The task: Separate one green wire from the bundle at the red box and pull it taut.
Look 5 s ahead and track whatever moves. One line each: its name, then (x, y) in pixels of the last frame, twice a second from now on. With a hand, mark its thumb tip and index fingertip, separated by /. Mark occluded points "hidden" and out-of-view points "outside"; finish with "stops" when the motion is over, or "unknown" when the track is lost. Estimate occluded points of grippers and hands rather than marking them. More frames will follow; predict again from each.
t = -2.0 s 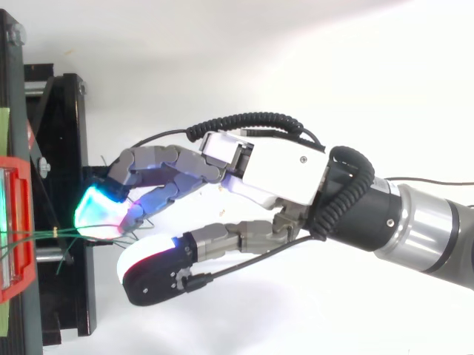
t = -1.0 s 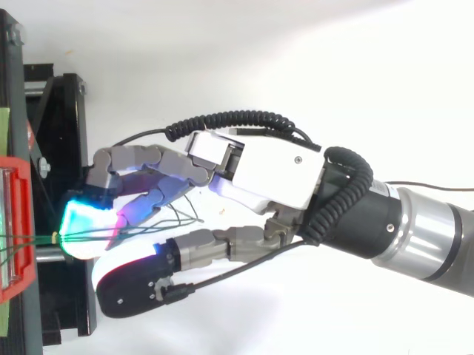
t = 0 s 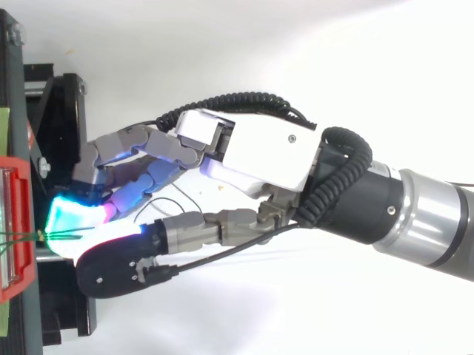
single green wire: (107, 226) (109, 231) (110, 236) (112, 242) (115, 248) (117, 254) (119, 258) (122, 252) (124, 248) (125, 241) (127, 234)
green wire bundle with yellow tie: (84, 234) (86, 240) (87, 246) (88, 253) (88, 261) (89, 269) (89, 276) (89, 276) (90, 276) (90, 272) (90, 268)
robot hand: (78, 260)/(67, 250) (77, 266)/(68, 255) (76, 272)/(70, 260) (77, 278)/(73, 266) (81, 285)/(79, 272) (85, 292)/(85, 278) (91, 301)/(89, 283) (98, 310)/(90, 278) (105, 306)/(92, 273) (99, 288)/(95, 266) (91, 268)/(99, 259)

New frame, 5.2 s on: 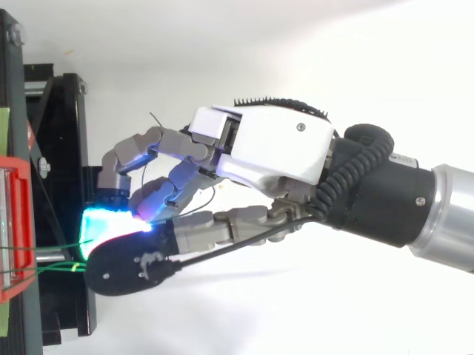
single green wire: (127, 231) (129, 232) (132, 232) (134, 228) (137, 214) (135, 187) (135, 189) (143, 195) stops
green wire bundle with yellow tie: (90, 266) (91, 268) (94, 270) (94, 268) (91, 260) (83, 254) stops
robot hand: (88, 260)/(100, 256) (90, 261)/(103, 257) (94, 254)/(113, 255) (99, 246)/(121, 252) (108, 229)/(129, 236) (112, 199)/(128, 205) (106, 203)/(123, 206) (134, 205)/(146, 207) (141, 206)/(152, 207) stops

